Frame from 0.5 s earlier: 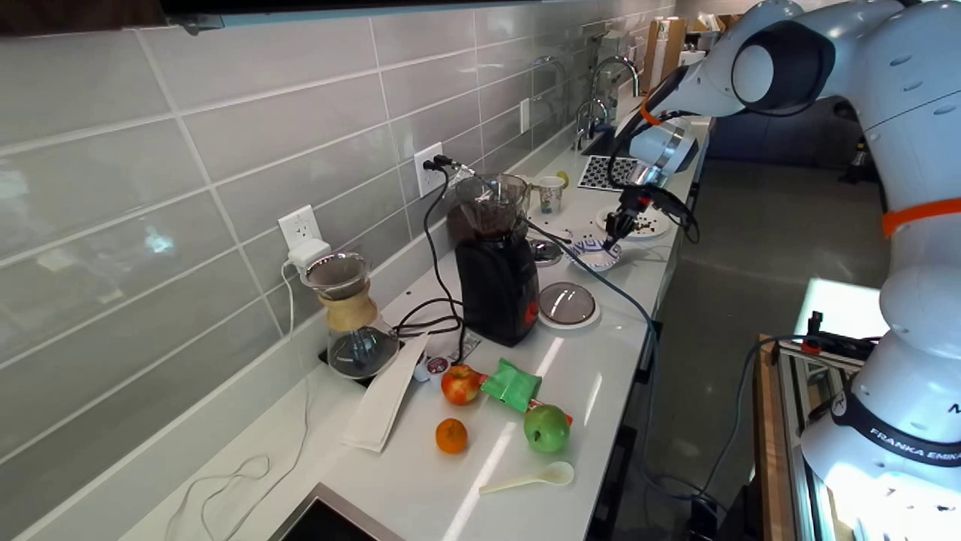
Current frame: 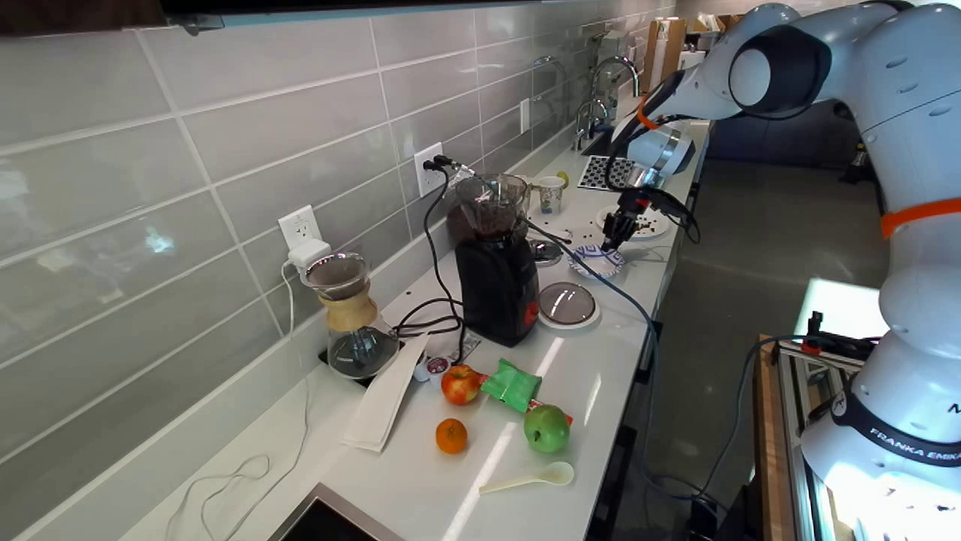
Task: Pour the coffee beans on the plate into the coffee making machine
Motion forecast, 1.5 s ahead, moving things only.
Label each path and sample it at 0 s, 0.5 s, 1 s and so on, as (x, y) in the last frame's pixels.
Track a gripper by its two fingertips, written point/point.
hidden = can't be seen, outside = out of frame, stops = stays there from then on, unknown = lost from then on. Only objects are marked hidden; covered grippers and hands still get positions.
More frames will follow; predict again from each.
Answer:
gripper: (612, 252)/(606, 251) (615, 232)/(601, 230) (613, 207)/(599, 203) (624, 191)/(612, 193)

